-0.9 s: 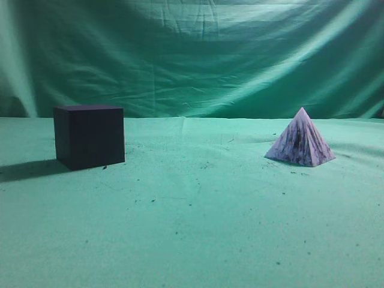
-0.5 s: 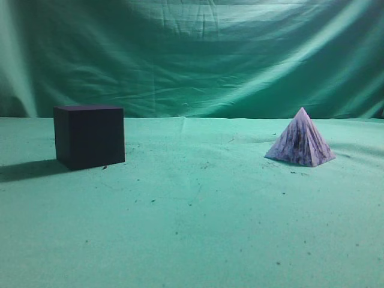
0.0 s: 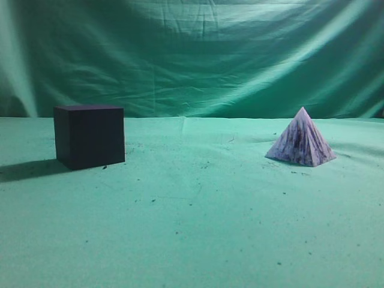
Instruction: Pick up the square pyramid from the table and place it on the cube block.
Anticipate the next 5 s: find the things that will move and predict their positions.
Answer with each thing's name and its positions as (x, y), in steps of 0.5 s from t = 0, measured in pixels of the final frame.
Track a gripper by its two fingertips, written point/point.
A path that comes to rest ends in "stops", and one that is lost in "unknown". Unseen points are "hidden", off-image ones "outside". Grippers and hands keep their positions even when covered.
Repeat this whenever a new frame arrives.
purple marbled square pyramid: (301, 142) (301, 142) (301, 142) (301, 142) (301, 142) (301, 142) (302, 142) (301, 140) (168, 62) (93, 56) (82, 88)
black two-finger gripper: outside outside outside outside (302, 78)/(359, 81) (275, 136)/(330, 130) (276, 160)/(322, 149) (284, 155)/(318, 145) (148, 70)/(189, 62) (74, 62)/(115, 57) (50, 46)/(110, 51)

